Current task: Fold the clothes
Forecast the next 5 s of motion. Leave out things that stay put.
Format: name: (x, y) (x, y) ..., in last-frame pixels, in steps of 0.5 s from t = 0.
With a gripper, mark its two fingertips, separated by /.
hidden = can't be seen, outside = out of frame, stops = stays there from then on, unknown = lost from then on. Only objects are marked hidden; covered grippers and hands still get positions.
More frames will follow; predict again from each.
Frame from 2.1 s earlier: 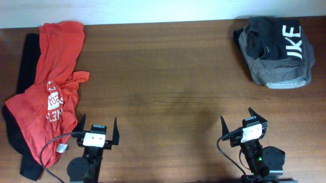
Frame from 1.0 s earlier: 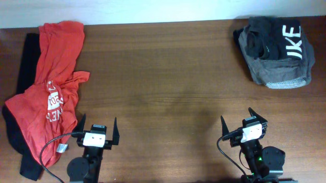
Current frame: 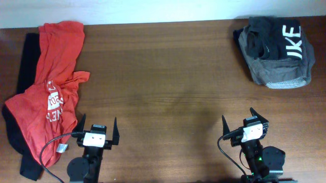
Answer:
red T-shirt with white print: (50, 91) (50, 91) (50, 91) (50, 91) (50, 91) (50, 91) (50, 91) (50, 91) (50, 91) (50, 91) (58, 82)
robot's left gripper: (85, 116)/(114, 119) (86, 116)/(114, 119) (91, 114)/(119, 119) (85, 92)/(114, 97) (97, 85)/(122, 89) (83, 103)/(100, 99) (65, 114)/(81, 108) (66, 119)/(79, 115) (68, 119)/(78, 116) (76, 116)/(76, 116) (90, 88)/(90, 88)
robot's right gripper: (223, 116)/(250, 109) (222, 116)/(248, 107) (219, 114)/(245, 102) (212, 98)/(234, 82) (208, 74)/(225, 68) (203, 77)/(219, 73) (204, 77)/(218, 73) (205, 79)/(218, 76) stops

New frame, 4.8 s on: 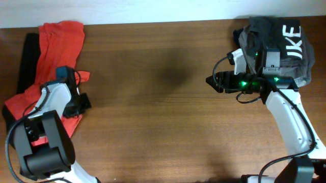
red T-shirt with white print: (51, 90) (70, 70) (140, 32) (143, 38) (146, 45) (148, 52) (145, 56) (144, 57) (153, 54) (178, 55) (201, 78)
robot's left gripper: (81, 112)/(81, 112) (117, 40)/(117, 40) outside outside (161, 4)/(161, 4) (157, 18)/(157, 18) (157, 22)/(157, 22) (135, 18)/(135, 18) (134, 18)/(134, 18) (129, 17)/(129, 17) (123, 56)/(123, 56)
robot's right gripper: (207, 80)/(218, 79) (207, 78)/(218, 76) (205, 66)/(216, 61) (184, 67)/(193, 58) (187, 59)/(199, 51) (183, 59)/(196, 50) (177, 61)/(177, 61) (190, 50)/(190, 50) (209, 40)/(209, 40) (269, 32)/(269, 32) (315, 64)/(315, 64)

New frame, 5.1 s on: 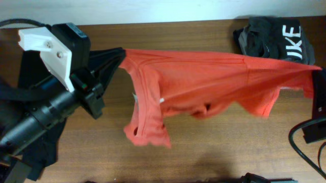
red T-shirt with white print: (204, 86) (161, 90) (137, 93) (138, 96) stops
robot's left gripper: (116, 58)/(116, 58) (106, 22)/(106, 22) (117, 25)/(117, 25) (102, 32)/(102, 32) (96, 74)/(103, 75) (86, 53)/(107, 53) (108, 65)/(123, 66) (115, 65)/(119, 65) (116, 60)/(127, 63) (121, 64)/(127, 65) (123, 63)/(126, 64)
robot's right gripper: (317, 68)/(317, 68) (302, 42)/(303, 42) (250, 38)/(250, 38) (233, 42)/(234, 42) (231, 44)/(235, 44) (228, 44)/(238, 43) (228, 45)/(239, 45) stops

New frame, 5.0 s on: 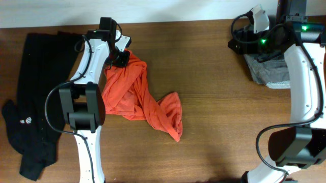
red T-shirt with white print: (138, 97) (138, 97) (138, 97) (137, 94) (135, 91) (134, 89) (132, 87) (128, 84) (128, 84) (127, 84) (130, 81)
robot's left gripper: (123, 63)/(126, 64) (122, 59)/(126, 60) (122, 60)/(125, 61) (118, 49)/(118, 49) (109, 26)/(109, 26) (109, 11)/(109, 11) outside outside (79, 5)/(79, 5) (80, 9)/(80, 9) (80, 10)/(80, 10)
robot's right gripper: (228, 45)/(241, 45) (228, 45)/(241, 45) (228, 45)/(241, 45) (228, 45)/(241, 45) (228, 49)/(240, 49) (204, 68)/(215, 67) (183, 99)/(195, 97) (178, 131)/(189, 127) (175, 144)/(185, 138) (175, 138)/(180, 133) (180, 107)/(180, 107)

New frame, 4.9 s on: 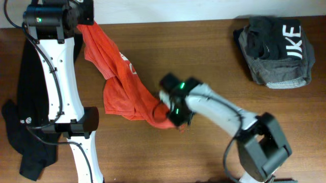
red T-shirt with white print: (126, 83) (148, 75) (156, 57) (156, 93) (153, 143) (159, 97) (161, 82) (163, 80) stops
robot's left gripper: (80, 10)/(80, 10) (75, 10)/(75, 10) outside outside outside (51, 18)/(51, 18) (86, 21)/(86, 21) (102, 19)/(102, 19) (103, 16)/(103, 16) (91, 19)/(116, 22) (90, 30)/(118, 31)
robot's right gripper: (179, 123)/(179, 123) (223, 61)/(223, 61) (256, 43)/(256, 43) (286, 53)/(286, 53) (310, 94)/(311, 94) (266, 49)/(267, 49) (236, 45)/(236, 45) (219, 33)/(219, 33) (208, 21)/(227, 22) (215, 36)/(235, 40) (231, 36)/(256, 40)

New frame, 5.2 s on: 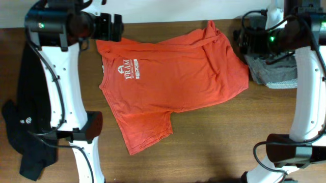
red T-shirt with white print: (165, 79) (165, 79) (165, 79) (165, 79) (163, 80) (159, 82) (157, 82) stops
robot's left gripper: (94, 27)/(123, 30) (110, 48)/(139, 54) (110, 87)/(137, 87) (116, 110)/(134, 105) (127, 115)/(128, 115) (104, 114)/(104, 114) (100, 113)/(100, 113) stops
robot's right gripper: (236, 48)/(263, 52) (245, 66)/(272, 70) (238, 72)/(264, 77) (233, 71)/(258, 74) (233, 71)/(258, 74) (233, 72)/(257, 76) (227, 92)/(239, 96) (226, 98)/(234, 101) (226, 98)/(233, 102) (232, 106)/(232, 106) (240, 105)/(240, 105)

